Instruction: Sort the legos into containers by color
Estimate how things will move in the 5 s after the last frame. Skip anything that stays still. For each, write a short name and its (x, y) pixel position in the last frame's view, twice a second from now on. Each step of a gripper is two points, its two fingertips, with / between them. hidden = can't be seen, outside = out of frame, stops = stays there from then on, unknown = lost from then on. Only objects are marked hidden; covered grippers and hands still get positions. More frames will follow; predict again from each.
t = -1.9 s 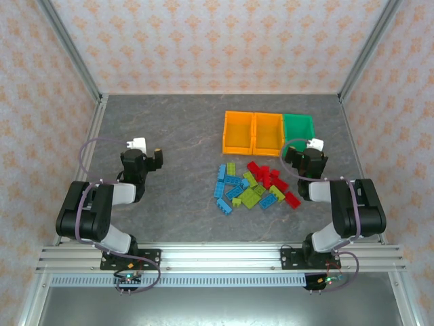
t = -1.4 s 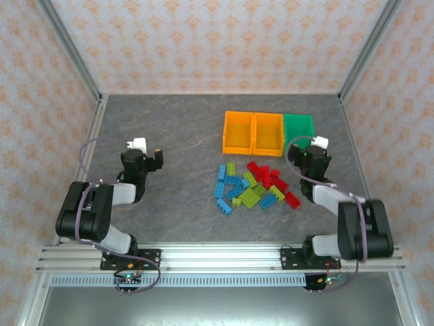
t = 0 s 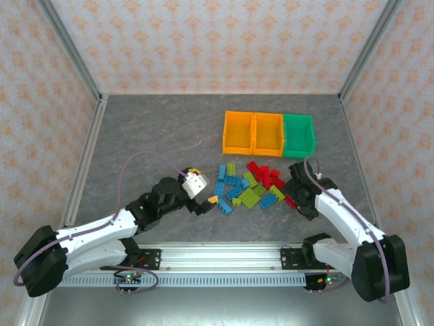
long red lego brick: (291, 201) hidden hidden hidden (294, 137) hidden (301, 139) stops
robot's left gripper: (201, 174)/(216, 196) (200, 172)/(216, 194) (200, 172)/(216, 193) (197, 170)/(214, 191) (196, 169)/(214, 189) (199, 163)/(220, 176) (214, 160)/(231, 162) (215, 172)/(224, 173) (231, 148)/(235, 148) (235, 126)/(240, 126) (229, 129)/(241, 132)
robot's right gripper: (289, 192)/(307, 210) (285, 194)/(299, 209) (294, 191)/(303, 203) (300, 126)/(309, 137) (292, 122)/(305, 137) (266, 152)/(285, 162) (258, 176)/(278, 181) (260, 179)/(280, 184) (263, 177)/(283, 183) (270, 173)/(290, 180) (277, 184)/(298, 193)

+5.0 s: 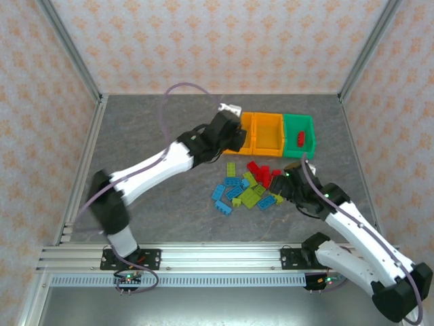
long green lego brick: (276, 196) (278, 197) (280, 198) (275, 178) (267, 152) (263, 137) stops
robot's left gripper: (229, 130)/(241, 133) (194, 163)/(210, 172) (184, 166)/(205, 178) (174, 167)/(197, 177) (172, 168)/(197, 180) (176, 169)/(200, 182) (180, 171)/(203, 184) stops
robot's right gripper: (276, 184)/(298, 193) (267, 190)/(284, 196) (279, 194)/(286, 198) (284, 148)/(288, 150) (262, 127)/(267, 128) (270, 130)/(279, 134) (274, 172)/(290, 180) (271, 174)/(287, 181) (270, 174)/(286, 183) (274, 179)/(287, 187) (285, 163)/(298, 172)

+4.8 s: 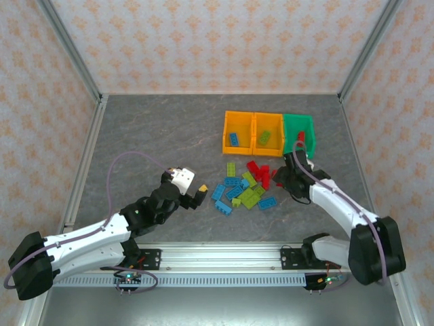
long red lego brick: (282, 183) hidden (291, 132) stops
blue lego brick: (218, 192) (218, 192) (218, 192) (218, 192) hidden hidden hidden hidden (239, 141) stops
robot's left gripper: (180, 171)/(203, 185) (180, 171)/(203, 185) (180, 171)/(203, 185) (187, 164)/(210, 168) (206, 188)/(221, 191) (211, 193)/(219, 194) (224, 160)/(230, 162) (235, 128)/(241, 129) (227, 123)/(238, 126) (189, 164)/(203, 170) (176, 173)/(196, 183)
robot's right gripper: (280, 177)/(293, 186) (297, 131)/(309, 141) (294, 124)/(308, 136) (254, 173)/(270, 177) (251, 180)/(268, 184) (253, 182)/(271, 186) (257, 177)/(274, 182) (260, 173)/(276, 179) (267, 177)/(285, 186) (264, 180)/(275, 184) (265, 181)/(270, 183)

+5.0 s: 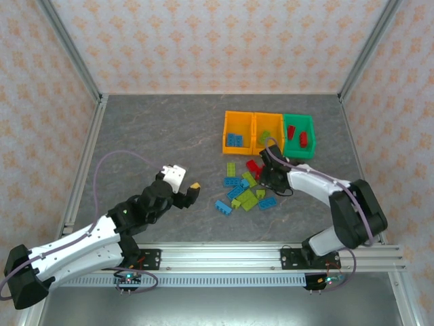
small green lego brick: (260, 194) (260, 194) (260, 194) hidden hidden hidden hidden (264, 136) stops
robot's left gripper: (176, 173)/(196, 183) (171, 172)/(194, 182) (170, 173)/(193, 183) (178, 175)/(201, 188) (184, 177)/(205, 192) (183, 176)/(205, 191) (182, 176)/(204, 191) (176, 174)/(199, 187) (200, 161)/(223, 160) (222, 170)/(239, 171) (225, 171)/(233, 171)
robot's right gripper: (265, 181)/(270, 183) (298, 144)/(302, 146) (294, 129)/(305, 137) (261, 187)/(277, 189) (255, 192)/(268, 192) (263, 175)/(268, 175) (266, 131)/(272, 132) (268, 131)/(280, 136) (251, 166)/(267, 169) (256, 172)/(274, 176) (256, 173)/(274, 177)

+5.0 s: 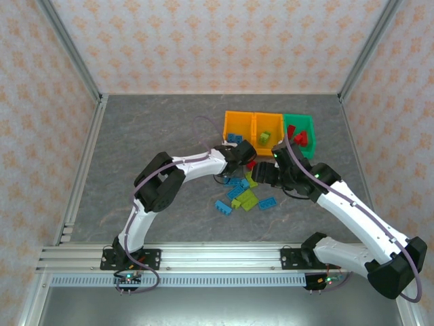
small green lego brick: (264, 136) (264, 136) hidden hidden (262, 145) stops
robot's left gripper: (225, 171)/(233, 171) (230, 167)/(236, 167) (264, 124)/(271, 125) (257, 122)/(270, 125) (209, 154)/(229, 163) (183, 175)/(205, 191) stops
robot's right gripper: (256, 173)/(274, 177) (260, 170)/(278, 175) (278, 166)/(296, 174) (278, 169)/(296, 177) (266, 168)/(287, 176) (271, 172)/(286, 179) (274, 175)/(284, 179) (282, 166)/(288, 169) (298, 126)/(304, 130) (285, 128)/(298, 138) (257, 173)/(273, 178)

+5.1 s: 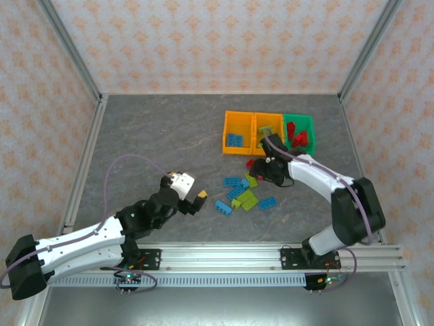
small red lego brick: (260, 175) (260, 175) hidden hidden hidden (294, 130) stops
blue lego brick: (223, 207) (223, 207) (223, 207) (223, 207) (223, 207) (223, 207) hidden hidden hidden hidden (236, 133)
robot's left gripper: (180, 176)/(203, 191) (193, 182)/(212, 201) (194, 182)/(212, 202) (191, 180)/(210, 199) (188, 179)/(209, 197) (202, 191)/(224, 199) (212, 203)/(233, 214) (218, 203)/(230, 211) (225, 160)/(240, 167) (232, 122)/(249, 129) (216, 135)/(237, 145)
robot's right gripper: (254, 173)/(269, 178) (259, 172)/(265, 174) (294, 135)/(300, 139) (295, 119)/(305, 127) (268, 142)/(283, 148) (254, 175)/(270, 179) (255, 175)/(272, 179) (256, 177)/(272, 180) (260, 173)/(277, 177) (266, 172)/(282, 178) (267, 185)/(283, 191)

